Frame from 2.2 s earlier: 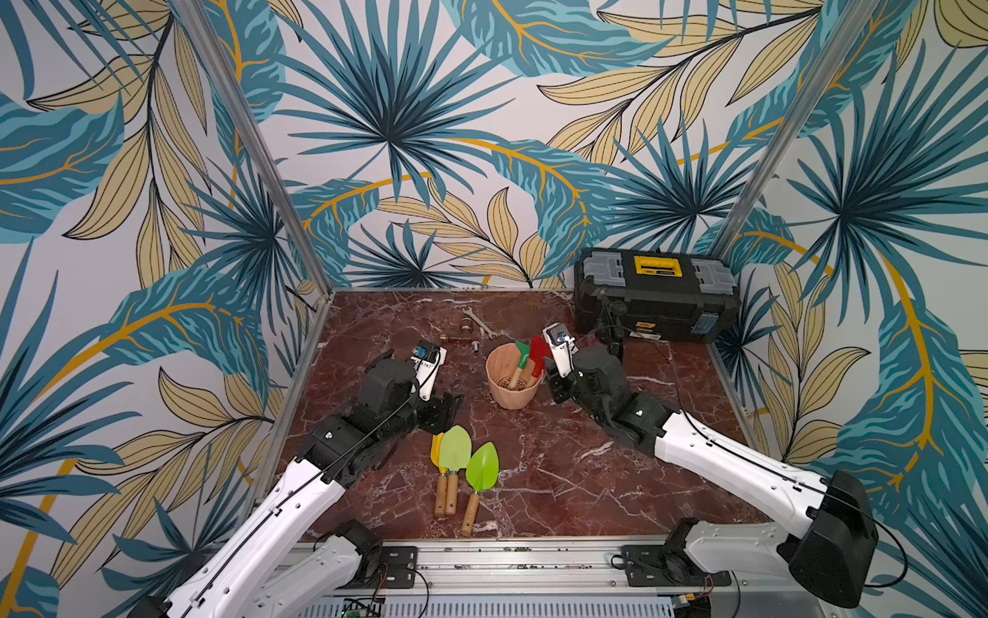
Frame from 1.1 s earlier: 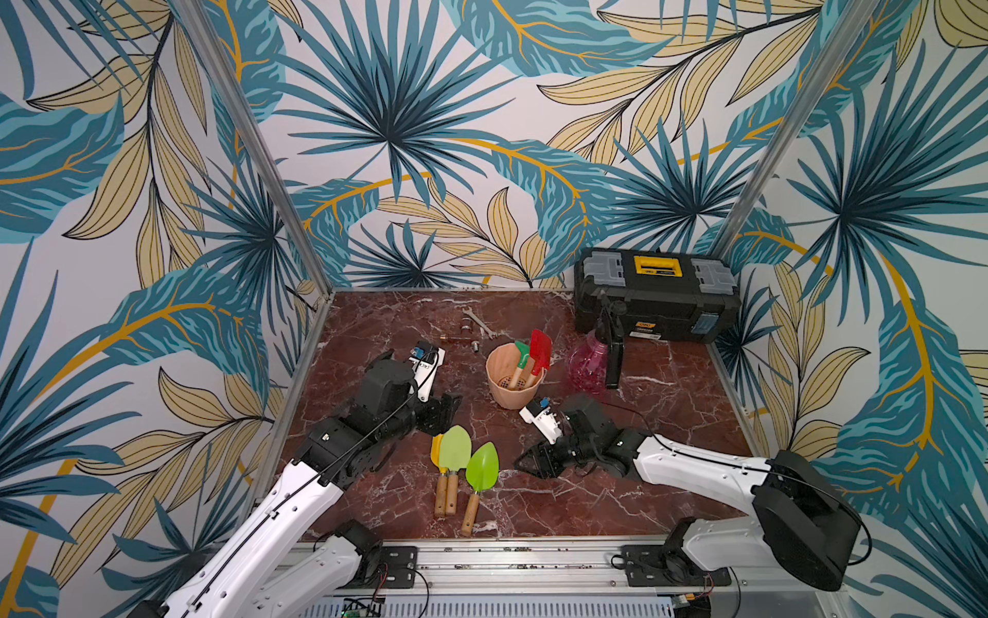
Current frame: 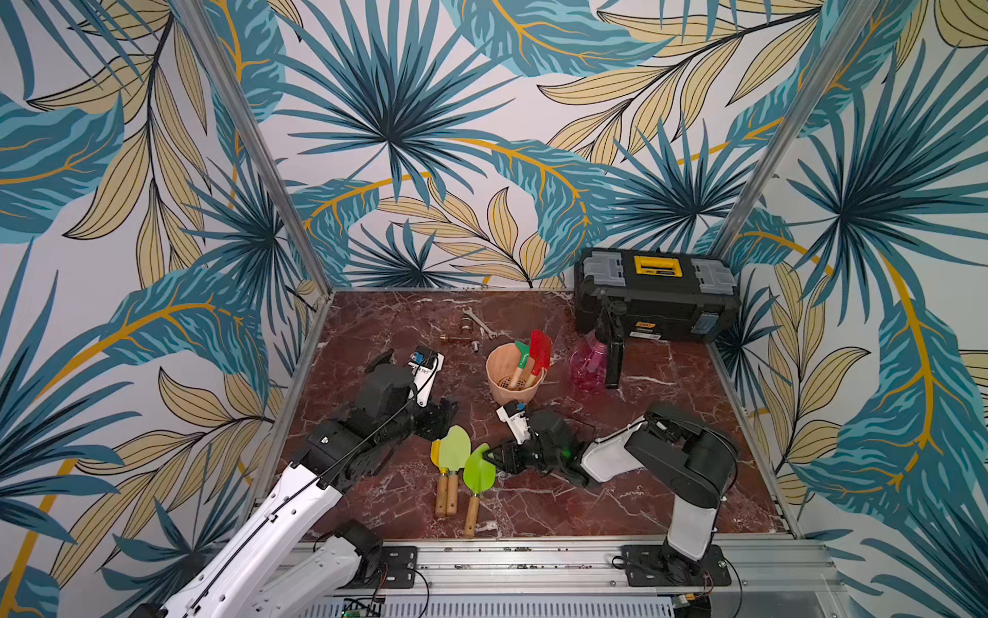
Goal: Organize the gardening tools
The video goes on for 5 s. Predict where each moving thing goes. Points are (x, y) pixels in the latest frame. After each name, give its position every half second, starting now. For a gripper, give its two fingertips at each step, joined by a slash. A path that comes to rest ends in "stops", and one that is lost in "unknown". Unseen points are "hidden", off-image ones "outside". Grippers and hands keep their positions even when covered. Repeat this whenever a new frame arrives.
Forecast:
bright green trowel: (477, 484) (478, 483) (489, 468) (499, 396) (513, 354) (514, 362) hidden hidden (519, 355) stops
robot's right gripper: (484, 456)/(489, 453) (486, 451)/(487, 451) (497, 433)/(497, 433) (510, 365)/(510, 365) (524, 307)/(525, 307) (501, 320)/(501, 319) (496, 340)/(496, 340) (489, 346)/(499, 340) (486, 360)/(501, 349) (476, 438)/(487, 432) (468, 454)/(479, 449)

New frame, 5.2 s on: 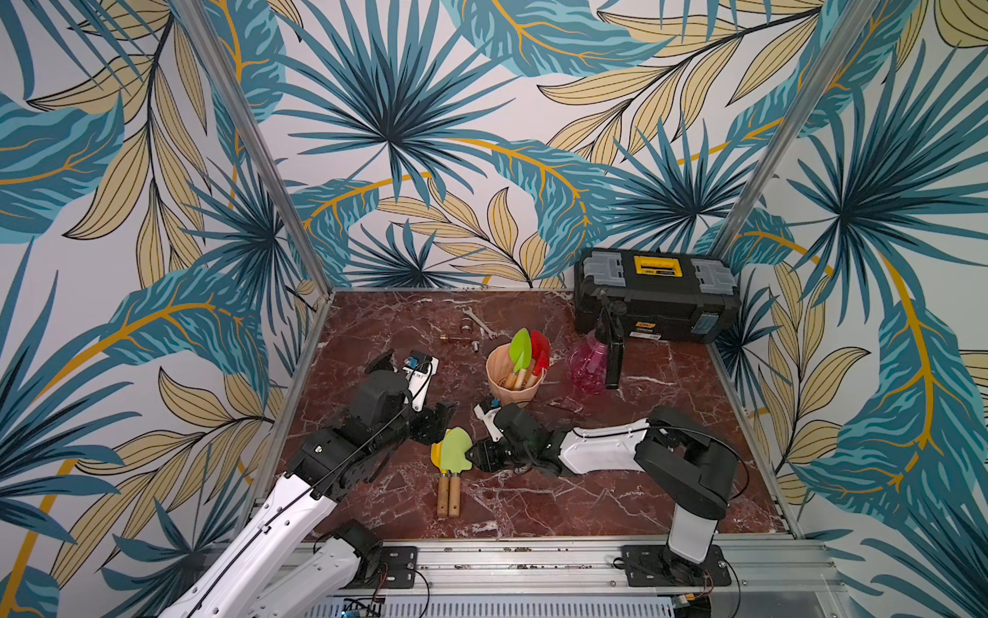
robot's left gripper: (427, 398)/(454, 407) (427, 398)/(454, 408) (426, 398)/(453, 407) (426, 398)/(453, 407) (425, 398)/(453, 407) (425, 411)/(451, 417) (423, 458)/(444, 455) (441, 455)/(455, 452) stops
robot's right gripper: (467, 455)/(479, 451) (465, 450)/(475, 446) (468, 447)/(474, 445) (466, 447)/(475, 443) (462, 444)/(475, 438) (468, 435)/(483, 428) (494, 432)/(511, 426) stops

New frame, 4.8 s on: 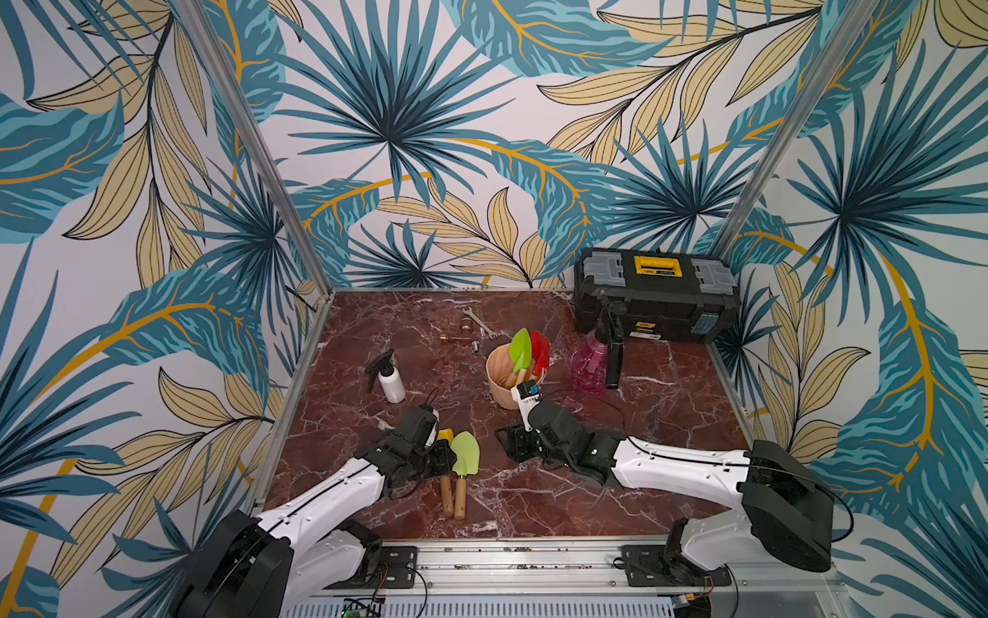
pale green trowel: (463, 470) (463, 470) (464, 470) (467, 470) (468, 470) (468, 470) (468, 470) (471, 471) (477, 460) (484, 446) (487, 436)
robot's left gripper: (447, 460)/(455, 458) (448, 459)/(455, 458) (450, 460)/(455, 459) (454, 451)/(454, 451) (444, 459)/(456, 456) (442, 468)/(456, 467) (454, 478)/(470, 481) (462, 481)/(475, 484) (463, 482)/(472, 484) (473, 458)/(482, 461) (478, 455)/(486, 459)
robot's right gripper: (496, 432)/(512, 427) (497, 432)/(512, 426) (497, 431)/(513, 426) (498, 430)/(514, 425) (495, 438)/(513, 432) (509, 436)/(527, 432) (514, 433)/(533, 430) (515, 433)/(534, 430) (515, 433)/(535, 429) (507, 421)/(526, 418) (498, 425)/(502, 424)

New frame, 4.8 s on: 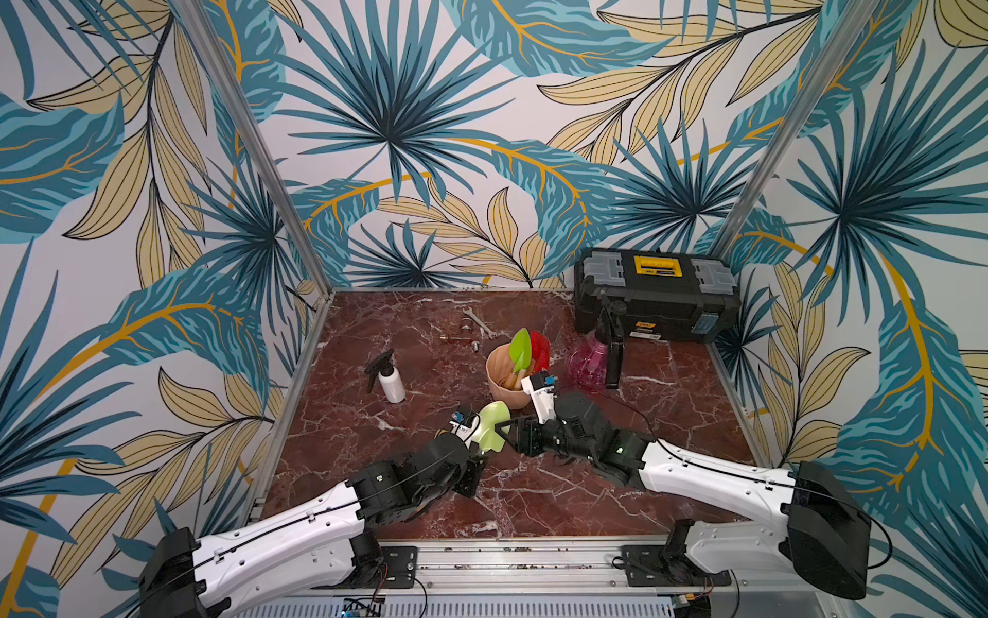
pale green trowel: (488, 437) (485, 434) (500, 383) (507, 368) hidden hidden (508, 379) (508, 382) (508, 382) (508, 382) hidden
yellow shovel: hidden hidden hidden hidden hidden (445, 467) (445, 467) (444, 466) (436, 465) (450, 457) (464, 432)
robot's left gripper: (477, 456)/(486, 460) (478, 454)/(487, 457) (467, 447)/(500, 461) (464, 446)/(498, 460) (449, 451)/(485, 462) (437, 460)/(474, 469) (428, 473)/(465, 481) (424, 492)/(451, 497) (425, 497)/(444, 501) (435, 489)/(444, 491) (448, 467)/(457, 470)
robot's right gripper: (497, 427)/(509, 424) (497, 421)/(497, 420) (512, 371)/(512, 371) (514, 337)/(514, 337) (497, 342)/(497, 342) (494, 351)/(497, 350) (491, 351)/(511, 342) (502, 348)/(524, 339) (506, 369)/(524, 360) (498, 383)/(515, 376) (476, 395)/(493, 389)

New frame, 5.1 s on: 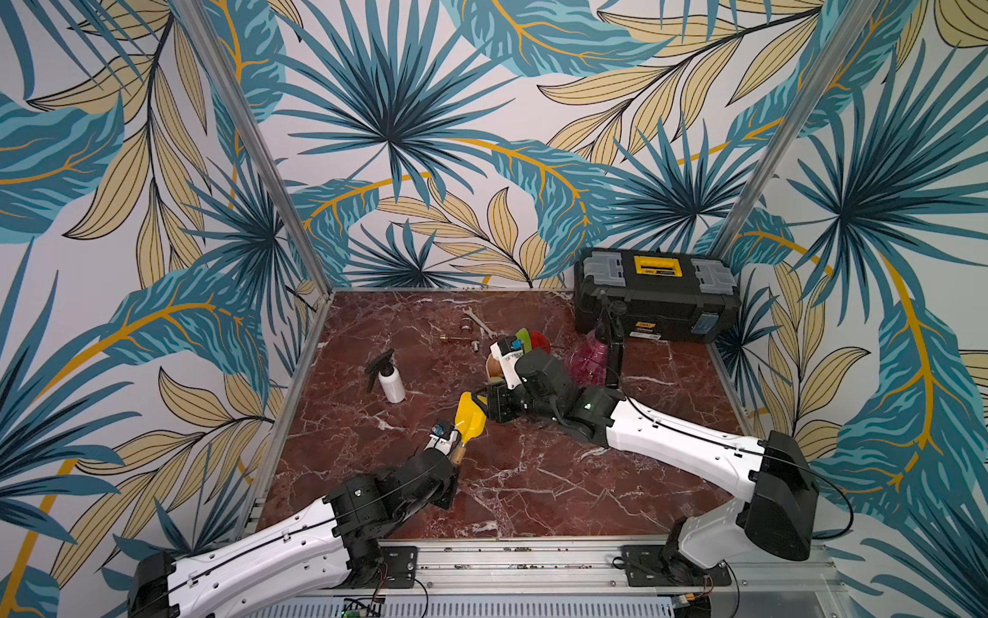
yellow shovel: (466, 426) (469, 424) (469, 421) (471, 414) (484, 391) (505, 350) (507, 321) (500, 317) (493, 344) stops
robot's left gripper: (450, 465)/(459, 468) (452, 461)/(460, 466) (451, 458)/(459, 462) (451, 454)/(460, 457) (443, 445)/(480, 463) (441, 445)/(479, 462) (440, 445)/(478, 462) (439, 444)/(476, 461) (435, 440)/(474, 458) (417, 411)/(459, 428) (388, 393)/(433, 403)
robot's right gripper: (473, 396)/(490, 391) (477, 399)/(494, 396) (482, 400)/(496, 397) (481, 397)/(482, 397) (493, 378)/(495, 378) (524, 334)/(525, 334) (518, 305)/(520, 305) (511, 308)/(513, 307) (499, 335)/(501, 334) (493, 350)/(524, 338) (573, 374)/(615, 371)

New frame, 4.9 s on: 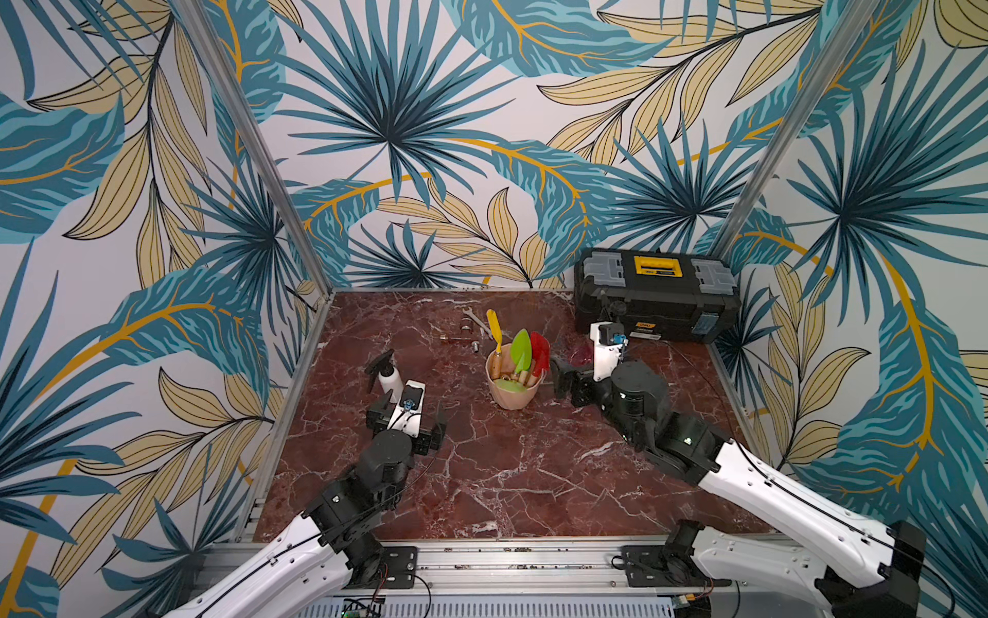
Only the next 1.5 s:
robot's right gripper: (555, 360)/(596, 353) (639, 399)/(683, 408) (653, 383)/(694, 393) unknown

